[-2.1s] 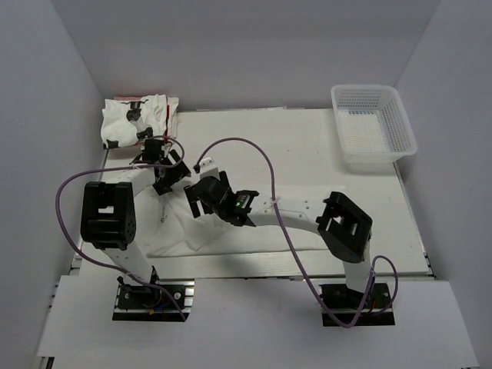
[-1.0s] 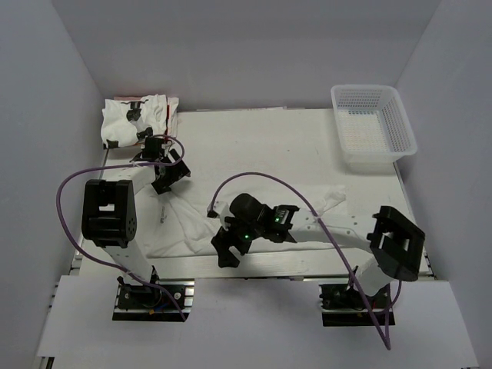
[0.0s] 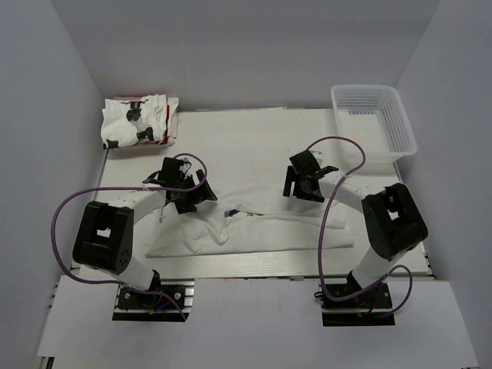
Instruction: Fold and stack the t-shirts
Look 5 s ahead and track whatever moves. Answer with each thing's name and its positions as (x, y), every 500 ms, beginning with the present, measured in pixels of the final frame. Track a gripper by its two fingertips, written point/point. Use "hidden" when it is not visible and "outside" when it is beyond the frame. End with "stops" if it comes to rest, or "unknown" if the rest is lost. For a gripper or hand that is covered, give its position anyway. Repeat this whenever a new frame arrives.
white t-shirt: (244, 219) (247, 213) (250, 205) (250, 192) (248, 185) (250, 186) (251, 186) (251, 186) (251, 186) (251, 182) (251, 162)
robot's left gripper: (197, 208)/(215, 199) (197, 206)/(216, 196) (206, 178)/(224, 169) (226, 128)/(241, 122) (255, 126)/(267, 122) (266, 115)/(279, 112) (224, 190)/(243, 188) (214, 259)/(232, 255) (230, 263)/(230, 263) (230, 246)/(230, 246) (233, 196)/(233, 196)
robot's right gripper: (289, 194)/(312, 198) (335, 211)/(358, 222) (308, 198)/(330, 204) (265, 223)/(284, 221) (241, 270)/(254, 256) (249, 250)/(266, 236) (276, 245)/(299, 243) (276, 256)/(298, 256) (284, 258)/(286, 259) (277, 239)/(277, 239) (276, 192)/(276, 192)

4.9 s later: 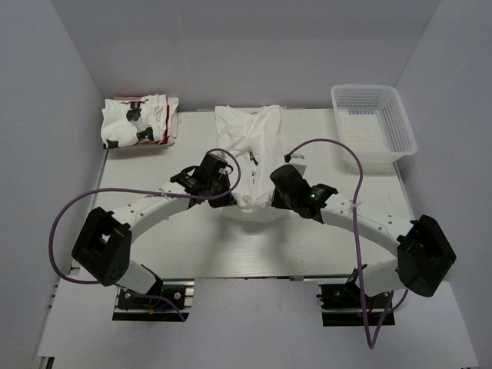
white t-shirt: (251, 163) (251, 156) (251, 154) (251, 154) (251, 154) (251, 154) (251, 154) (251, 154) (251, 154) (245, 162) (241, 173)
robot's left gripper: (234, 203)/(234, 203) (228, 170)/(228, 170) (226, 162)/(235, 160) (202, 158)/(222, 150) (193, 197)/(214, 188) (197, 194)/(217, 185) (211, 197)/(228, 190) (225, 193)/(225, 193) (226, 194)/(226, 194) (223, 210)/(223, 210) (219, 203)/(219, 203)
robot's right gripper: (275, 198)/(275, 198) (276, 163)/(276, 163) (269, 155)/(276, 156) (264, 146)/(284, 148) (232, 167)/(248, 163) (236, 154)/(254, 150) (281, 180)/(303, 181) (277, 202)/(297, 205) (272, 193)/(289, 198) (281, 202)/(281, 202) (281, 191)/(281, 191)

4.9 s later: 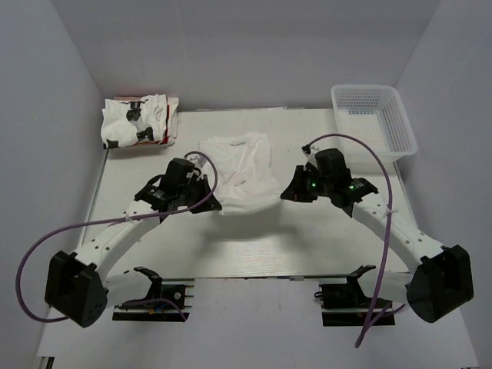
white t-shirt: (241, 174) (241, 168) (239, 162) (237, 157) (237, 158) (237, 158) (240, 168) (244, 192) (248, 219) (247, 217) (247, 209)
robot's left gripper: (221, 207)/(221, 207) (212, 182)/(212, 182) (209, 158)/(209, 158) (207, 140)/(207, 140) (205, 149)/(217, 143) (202, 133)/(221, 124) (217, 169)/(234, 161) (215, 218)/(234, 214) (207, 203)/(227, 204) (213, 194)/(219, 194) (218, 189)/(218, 189)
robot's right gripper: (282, 196)/(282, 196) (275, 172)/(275, 172) (268, 146)/(268, 146) (263, 129)/(263, 129) (256, 138)/(270, 142) (256, 127)/(274, 128) (242, 171)/(255, 171) (253, 227)/(268, 222) (266, 200)/(286, 193) (265, 202)/(283, 197) (271, 190)/(271, 190)

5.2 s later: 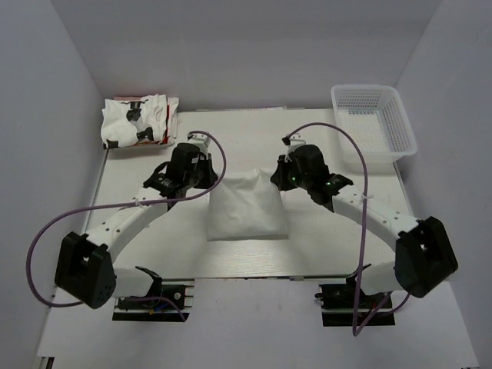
white t-shirt: (247, 206) (247, 198) (250, 190) (250, 190) (250, 187) (249, 183) (249, 183) (246, 181) (234, 173) (205, 141) (170, 108)
robot's left gripper: (217, 177)/(217, 177) (214, 177)/(214, 177) (205, 168)/(225, 165) (217, 147)/(239, 143) (225, 161)/(245, 158) (212, 160)/(233, 156) (205, 184)/(226, 181) (224, 182)/(228, 181) (215, 162)/(215, 162) (189, 118)/(189, 118) (154, 86)/(154, 86)
robot's right gripper: (272, 178)/(272, 178) (280, 180)/(280, 180) (273, 172)/(293, 173) (262, 157)/(282, 156) (260, 166)/(278, 166) (265, 151)/(284, 150) (278, 172)/(299, 170) (293, 171)/(316, 170) (302, 175)/(327, 175) (303, 174)/(328, 175) (298, 178)/(321, 178)

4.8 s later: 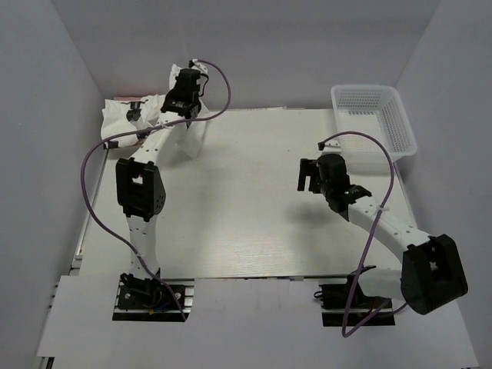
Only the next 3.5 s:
white t-shirt: (187, 115) (150, 98) (138, 98) (136, 106) (134, 114) stops
robot's left gripper: (172, 98)/(172, 98) (138, 77)/(138, 77) (119, 76)/(119, 76) (113, 92)/(113, 92) (94, 97)/(117, 97) (109, 106)/(132, 103) (150, 134)/(173, 127) unknown
robot's right gripper: (301, 178)/(325, 178) (291, 178)/(314, 178) (277, 179)/(298, 177) (270, 171)/(290, 170) (270, 172)/(290, 171) (274, 173)/(294, 171) (284, 179)/(305, 178) unknown

